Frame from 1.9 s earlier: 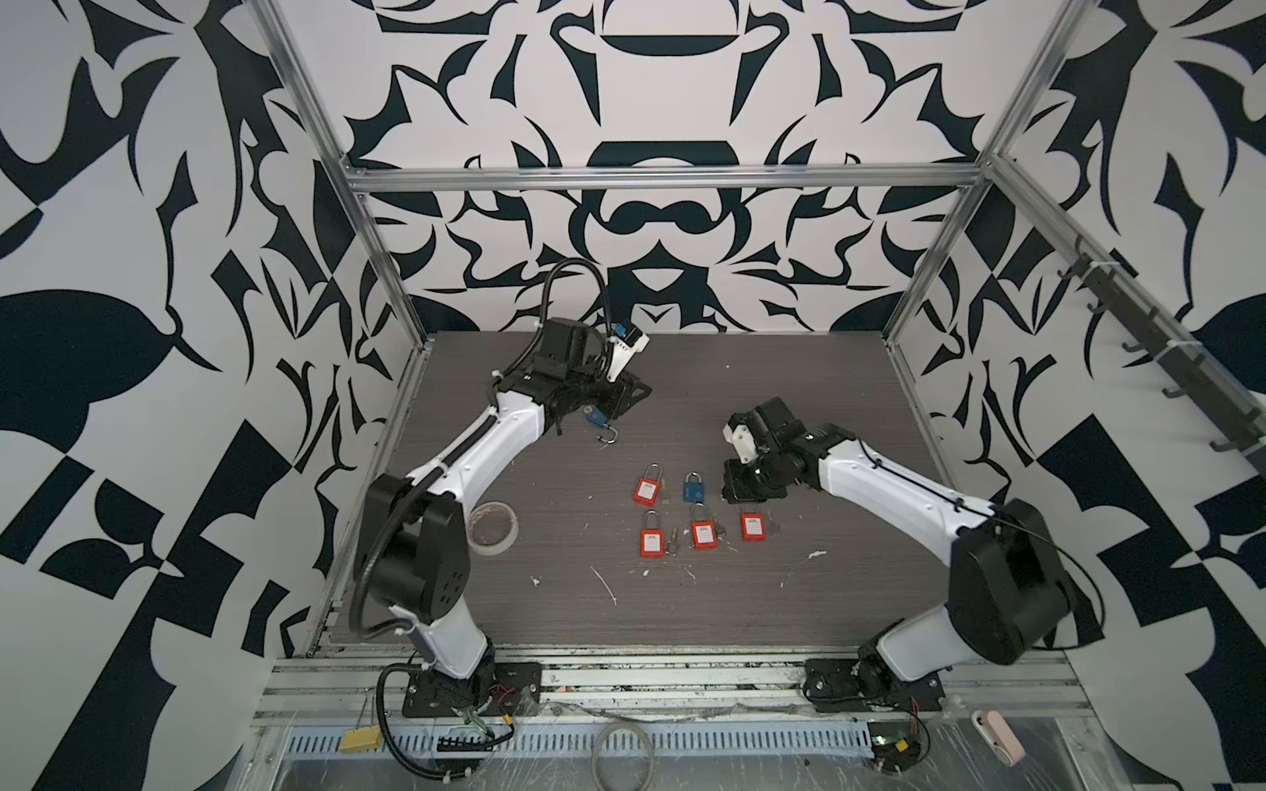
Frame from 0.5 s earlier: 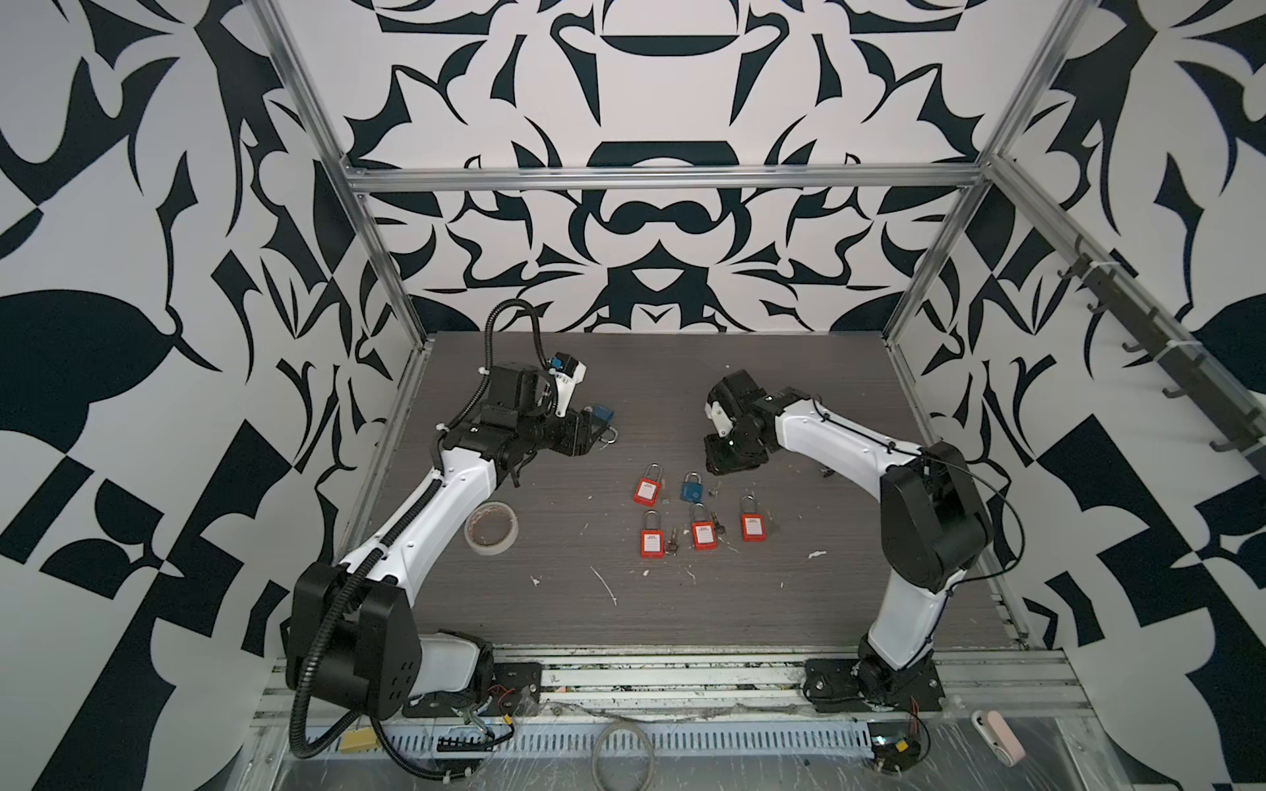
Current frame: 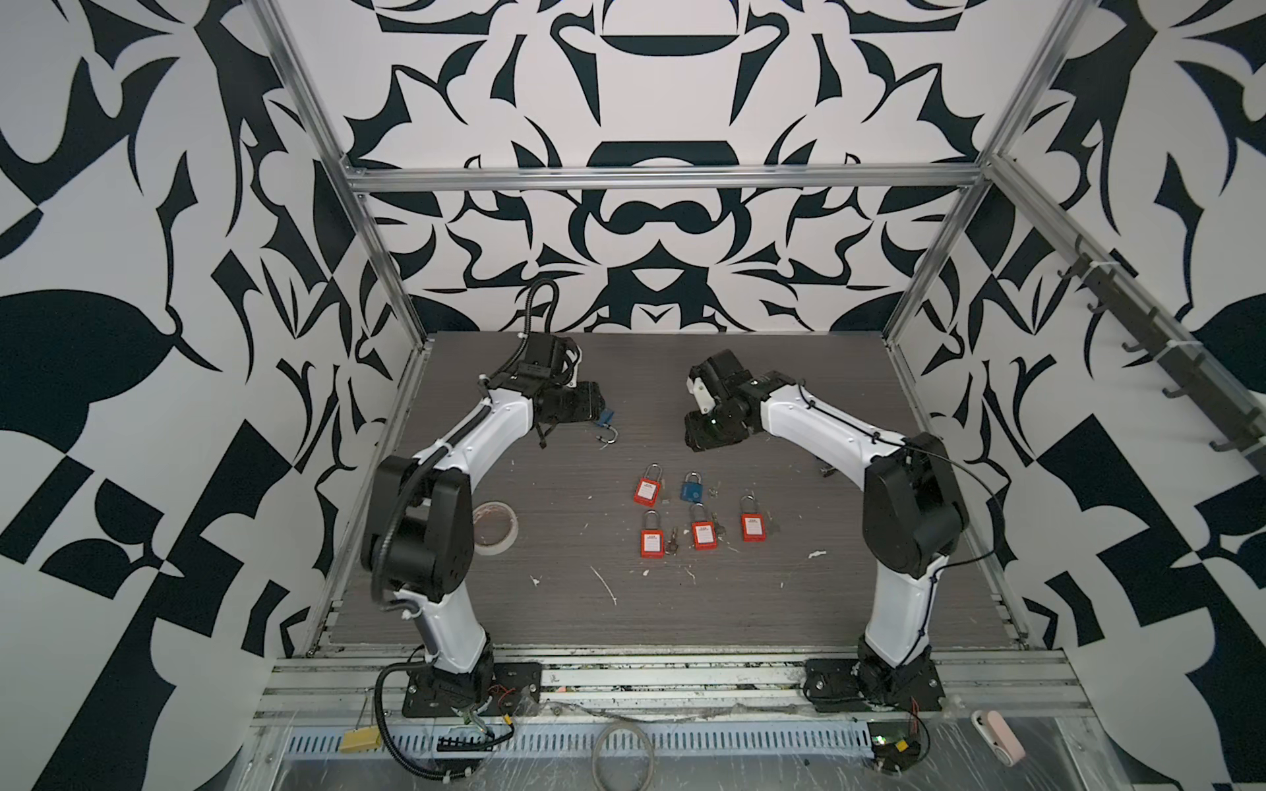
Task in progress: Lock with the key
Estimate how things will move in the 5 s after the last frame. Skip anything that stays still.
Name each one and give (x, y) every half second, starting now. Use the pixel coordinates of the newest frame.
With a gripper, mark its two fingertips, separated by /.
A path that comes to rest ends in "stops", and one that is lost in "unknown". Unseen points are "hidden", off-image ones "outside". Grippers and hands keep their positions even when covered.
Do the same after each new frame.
blue padlock: (601, 421) (601, 421) (601, 421) (601, 421) (602, 423) (606, 437) (606, 444) (609, 439) (606, 441) (600, 453) (606, 455)
robot's left gripper: (577, 407)/(603, 405) (589, 410)/(618, 403) (586, 420)/(615, 413) (588, 421)/(617, 416) (595, 423)/(621, 424) (599, 435)/(621, 444) (594, 450)/(616, 462) (611, 424)/(634, 435) (607, 435)/(630, 444) (599, 461)/(624, 463) (624, 463)/(650, 458)
robot's right gripper: (687, 442)/(707, 437) (675, 446)/(695, 441) (683, 461)/(703, 455) (684, 462)/(704, 457) (686, 468)/(706, 463) (686, 469)/(706, 465) (687, 474)/(707, 469) stops

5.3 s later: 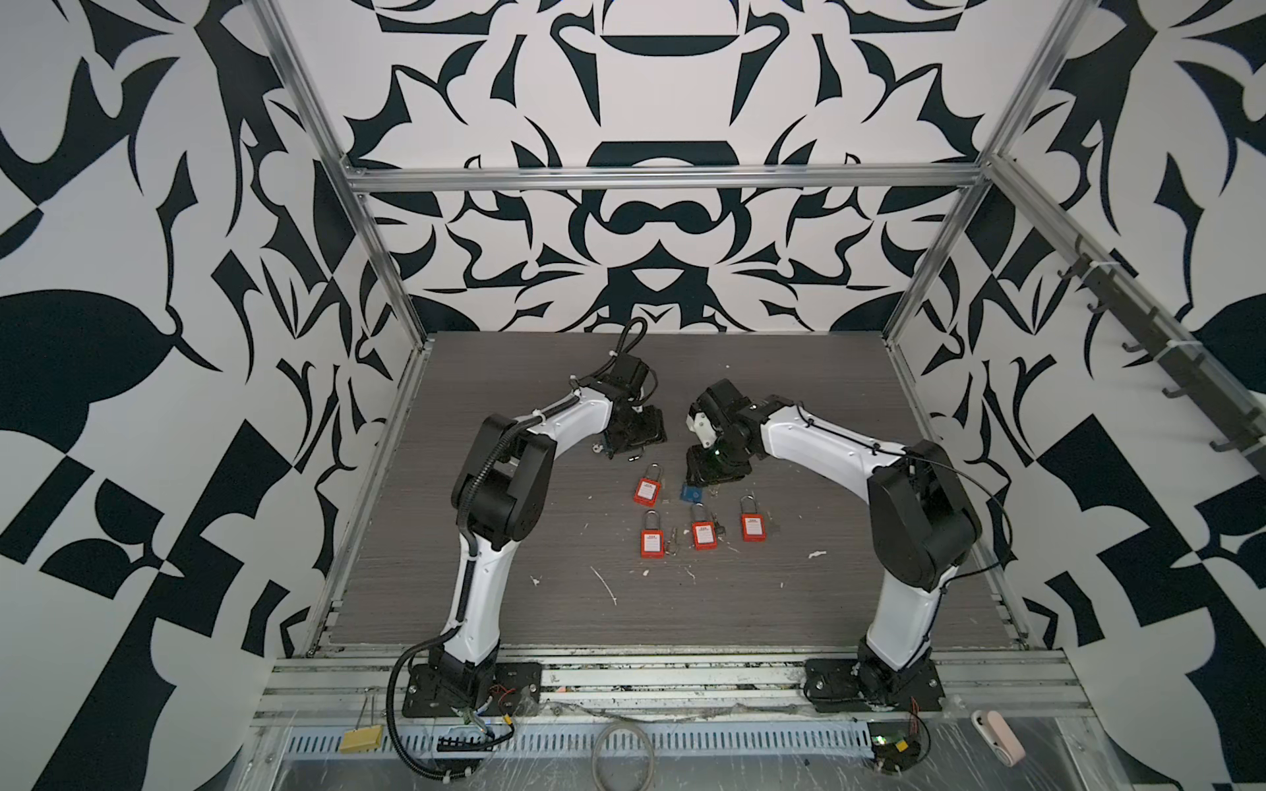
blue padlock: (615, 445) (607, 444) (601, 443) (601, 443) (601, 447) (594, 457) stops
robot's left gripper: (638, 444)/(664, 437) (618, 414)/(647, 421) (609, 426)/(631, 447) (607, 435)/(626, 454) (602, 435)/(622, 447) (587, 450)/(610, 450) (575, 485)/(598, 470) (561, 453)/(590, 436) (479, 429)/(514, 412) (478, 451)/(513, 434) (480, 460)/(515, 443)
robot's right gripper: (688, 482)/(708, 478) (689, 479)/(709, 475) (689, 481)/(709, 477) (689, 481)/(709, 478) (689, 481)/(709, 478) (690, 485)/(709, 481) (684, 483)/(704, 479) (657, 476)/(678, 471) (581, 460)/(618, 453) (575, 460)/(610, 456) (568, 461)/(596, 455)

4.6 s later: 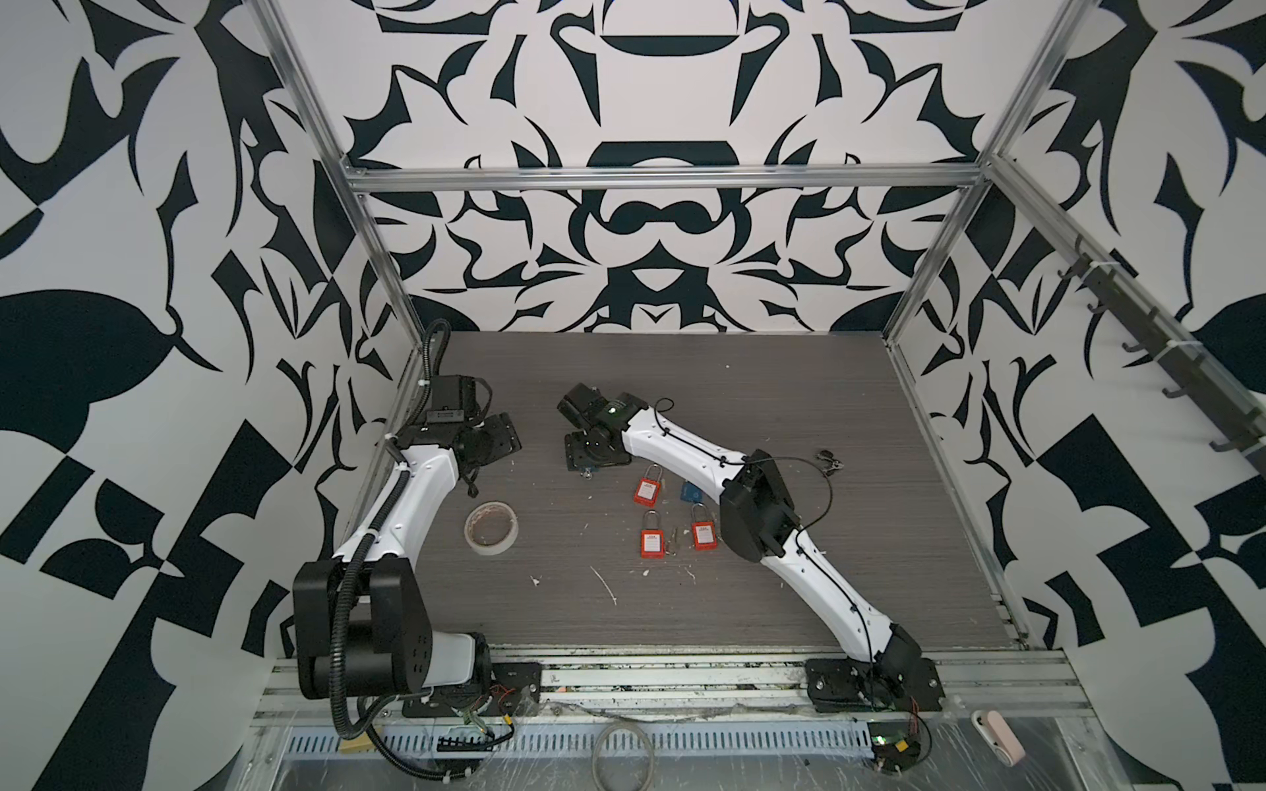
blue padlock: (591, 459) (591, 459) hidden hidden hidden hidden hidden hidden hidden hidden (625, 435)
robot's left gripper: (478, 452)/(513, 436) (480, 460)/(515, 444) (482, 461)/(516, 444) (483, 462)/(517, 444) (487, 458)/(521, 442) (497, 450)/(529, 438) (502, 443)/(533, 432) (505, 445)/(536, 435) (507, 447)/(537, 437) (507, 447)/(537, 437) (514, 428)/(543, 430)
robot's right gripper: (573, 460)/(607, 456) (570, 461)/(596, 455) (580, 469)/(600, 458) (584, 473)/(606, 463) (590, 482)/(606, 469) (596, 503)/(605, 486) (598, 501)/(609, 483) (597, 502)/(610, 483) (595, 506)/(606, 485) (593, 504)/(602, 487) (610, 460)/(613, 440)

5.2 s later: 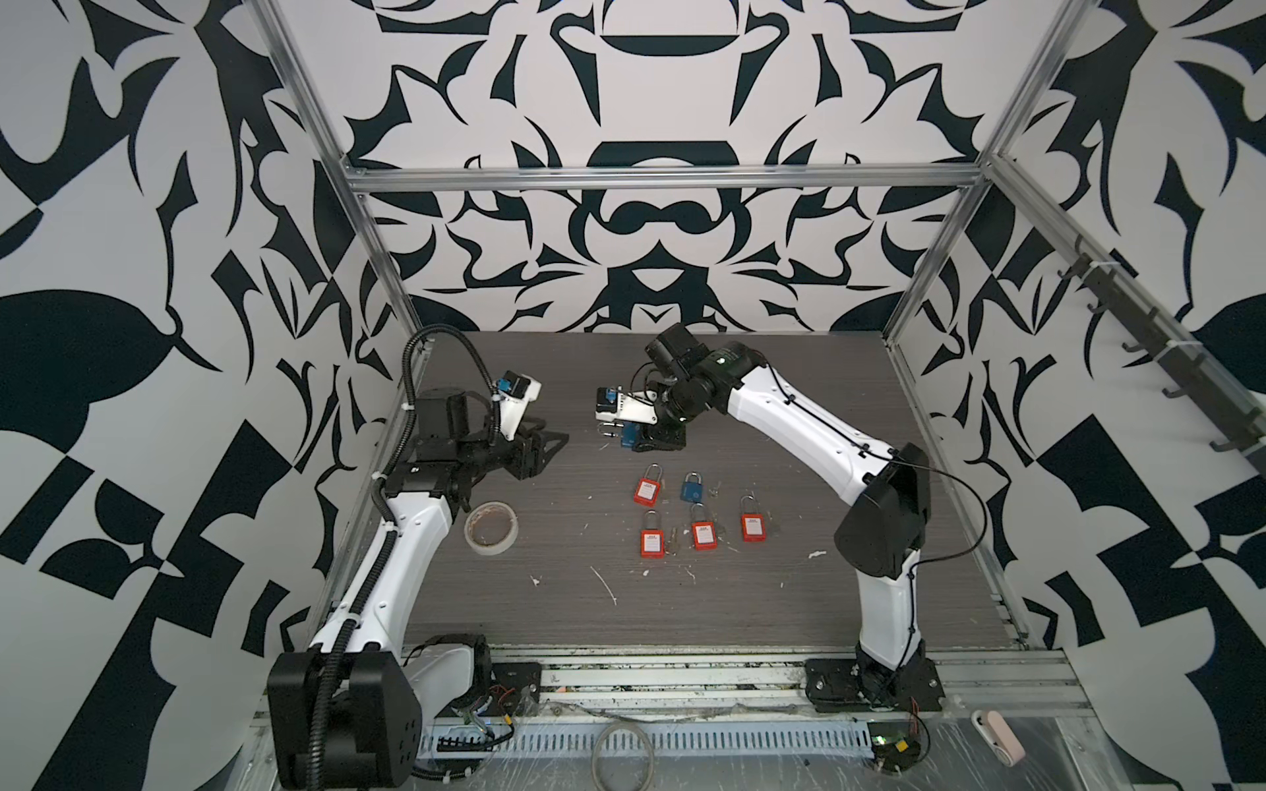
blue padlock: (625, 435) (647, 465) (652, 467) (652, 469) (656, 466) (663, 463) (663, 471) (666, 473) (673, 474) (679, 475) (684, 474)
robot's left gripper: (547, 423)/(568, 438) (605, 432)/(612, 460) (627, 452)/(630, 471) (628, 459)/(629, 465) (632, 462)/(632, 466) (641, 463)/(641, 467) (646, 467)/(646, 471) (647, 467)/(647, 472) (652, 469)/(651, 473) (670, 472)/(670, 476) (675, 470)/(675, 474)
robot's right gripper: (633, 449)/(634, 428) (659, 475)/(655, 452) (658, 479)/(653, 455) (659, 478)/(654, 453) (659, 481)/(652, 446) (674, 485)/(668, 455) (677, 482)/(673, 466) (674, 483)/(671, 469) (676, 480)/(674, 471) (691, 485)/(689, 476) (690, 482)/(689, 473)

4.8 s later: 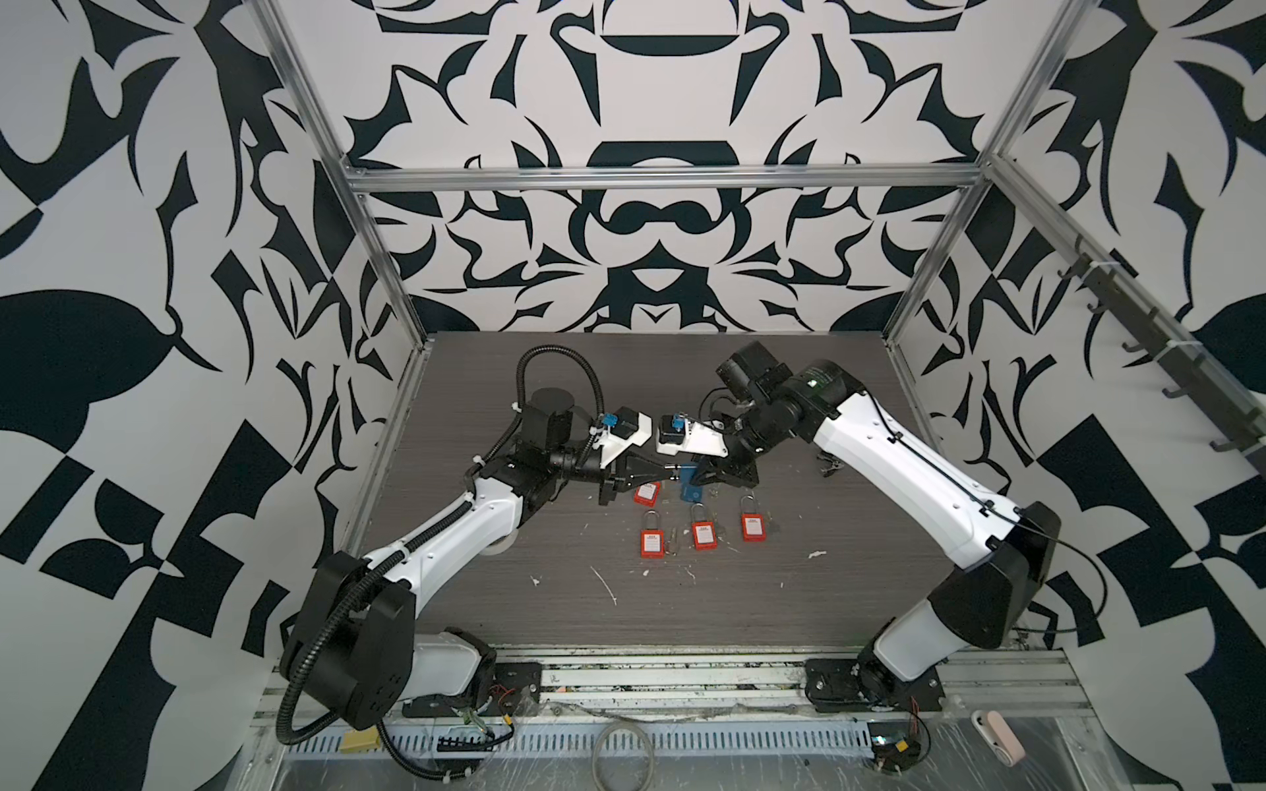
blue padlock: (683, 475) (686, 473) (686, 471) (686, 477) (686, 479) (687, 479) (690, 477) (692, 456) (718, 453) (740, 473) (738, 477)
robot's left gripper: (674, 471)/(674, 475) (681, 469)/(682, 474) (680, 469)/(680, 473) (672, 470)/(672, 474) (672, 471)/(672, 475) (673, 471)/(673, 475) (674, 469)/(674, 473) (676, 448)/(676, 452) (707, 444)/(707, 447) (729, 462)/(729, 465) (731, 468)/(731, 471)
robot's right gripper: (689, 483)/(688, 474) (692, 483)/(691, 474) (689, 483)/(689, 467) (722, 482)/(722, 457) (711, 481)/(711, 471) (711, 479)/(711, 477) (715, 479)/(715, 479) (756, 485)/(756, 485) (774, 472)/(774, 472) (778, 480)/(778, 480) (779, 487)/(782, 486)

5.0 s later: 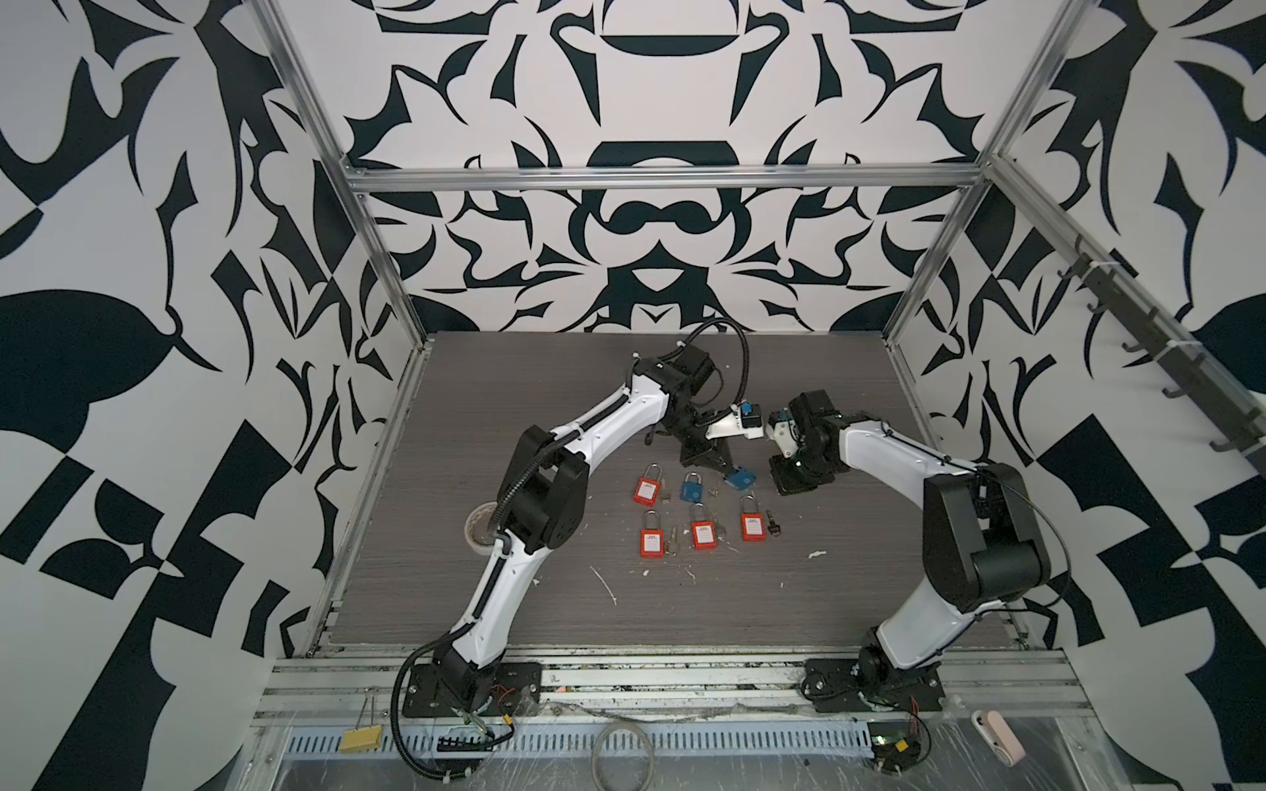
robot's right gripper: (779, 487)/(782, 486) (776, 480)/(793, 473) (755, 501)/(765, 482) (742, 500)/(748, 485) (746, 490)/(753, 473) (743, 483)/(749, 468) (742, 488)/(747, 473) (738, 489)/(742, 475) (744, 505)/(749, 490) (741, 496)/(743, 489) (742, 490)/(744, 485)

